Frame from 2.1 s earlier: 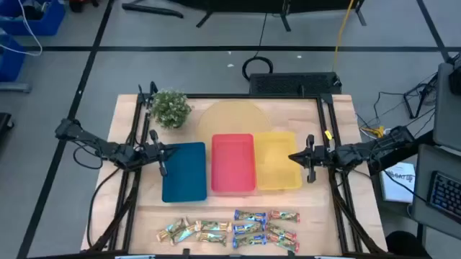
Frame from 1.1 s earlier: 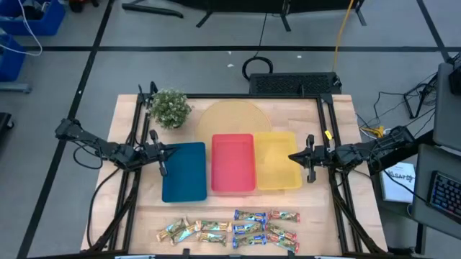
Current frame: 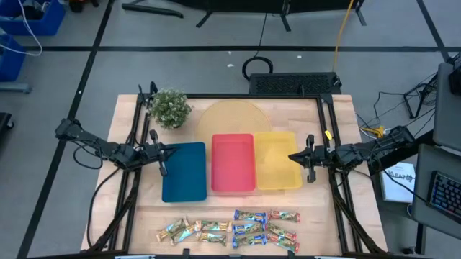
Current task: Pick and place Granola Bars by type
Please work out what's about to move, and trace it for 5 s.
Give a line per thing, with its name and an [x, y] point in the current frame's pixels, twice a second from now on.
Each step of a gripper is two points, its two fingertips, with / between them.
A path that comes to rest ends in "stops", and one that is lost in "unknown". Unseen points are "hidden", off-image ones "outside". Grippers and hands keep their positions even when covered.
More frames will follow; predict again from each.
robot's left gripper: [181, 146]/[181, 147] [181, 146]/[181, 147] [181, 146]/[181, 147] [181, 146]/[181, 147] [181, 146]/[181, 147] [180, 145]/[180, 145] [180, 145]/[180, 146] [179, 168]/[179, 169] [159, 200]/[161, 205] [165, 217]/[168, 229] [166, 222]/[169, 234]

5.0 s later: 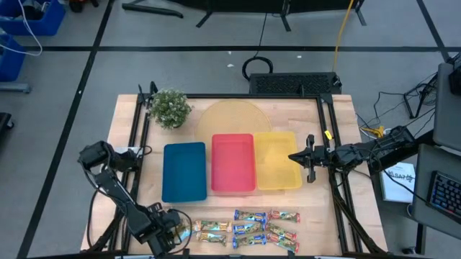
tan and green granola bar: [172, 229] [172, 229] [172, 229] [171, 225] [176, 199] [184, 173] stops
robot's left gripper: [166, 222]/[169, 234] [168, 223]/[171, 234] [171, 228]/[171, 229] [170, 229]/[171, 231] [174, 193]/[175, 196] [181, 165]/[181, 167] [182, 174]/[182, 175] [179, 175]/[181, 183] [183, 185]/[188, 193] [187, 229]/[190, 237] [181, 232]/[185, 243]

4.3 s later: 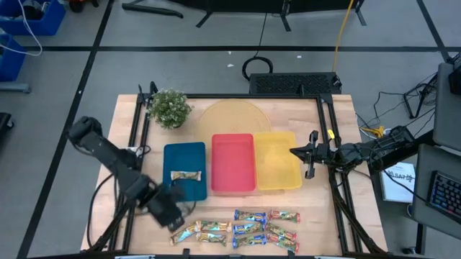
tan and light blue granola bar: [185, 233] [185, 233] [185, 233] [185, 233] [185, 232] hidden hidden hidden [185, 165] stops
robot's left gripper: [179, 210]/[183, 217] [180, 234]/[183, 242] [180, 229]/[185, 242] [181, 226]/[185, 237] [180, 228]/[182, 232] [183, 233]/[183, 237] [180, 179]/[180, 182] [181, 168]/[181, 170] [180, 173]/[180, 176] [180, 171]/[181, 179] [174, 164]/[176, 176]

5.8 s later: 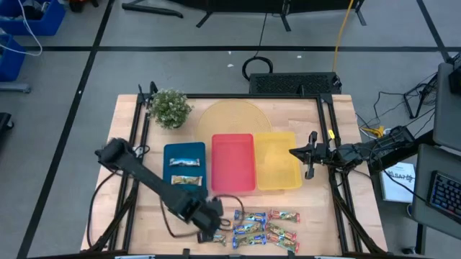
tan and green granola bar: [215, 226] hidden hidden hidden hidden hidden hidden hidden hidden [183, 188] [183, 188]
robot's left gripper: [213, 217]/[213, 220] [223, 235]/[222, 237] [221, 219]/[220, 233] [218, 216]/[218, 233] [214, 216]/[214, 228] [216, 221]/[216, 223] [211, 208]/[211, 210] [186, 174]/[186, 176] [182, 177]/[182, 178] [181, 178]/[182, 184] [185, 177]/[187, 191]

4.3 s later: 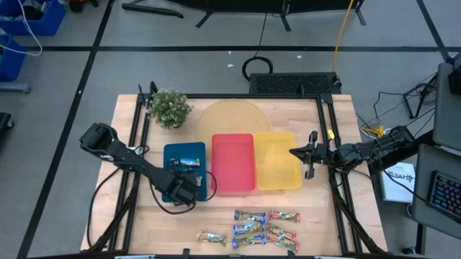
tan and green granola bar: [211, 237] hidden hidden hidden hidden hidden [194, 197] [188, 188] [183, 182] stops
robot's left gripper: [182, 178]/[182, 181] [182, 173]/[183, 185] [210, 209]/[210, 223] [216, 235]/[214, 255] [215, 230]/[213, 245] [213, 234]/[213, 237] [202, 210]/[202, 213] [183, 175]/[183, 179] [180, 180]/[181, 183] [184, 179]/[184, 182] [182, 178]/[184, 187]

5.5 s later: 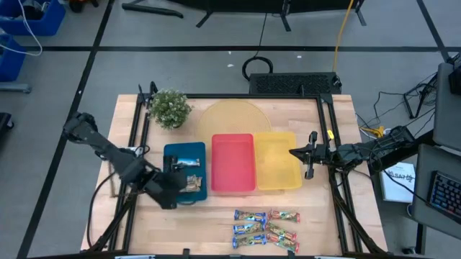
robot's left gripper: [187, 177]/[186, 184] [177, 166]/[177, 166] [175, 166]/[175, 166] [175, 164]/[175, 164] [179, 158]/[179, 160] [178, 152]/[178, 153] stops
robot's right gripper: [288, 152]/[288, 152] [288, 152]/[288, 152] [288, 152]/[288, 152] [289, 152]/[289, 152] [289, 150]/[289, 150] [270, 168]/[270, 168] [239, 204]/[239, 204] [244, 215]/[244, 207] [262, 222]/[264, 208] [279, 220]/[281, 207] [284, 214]/[286, 204]

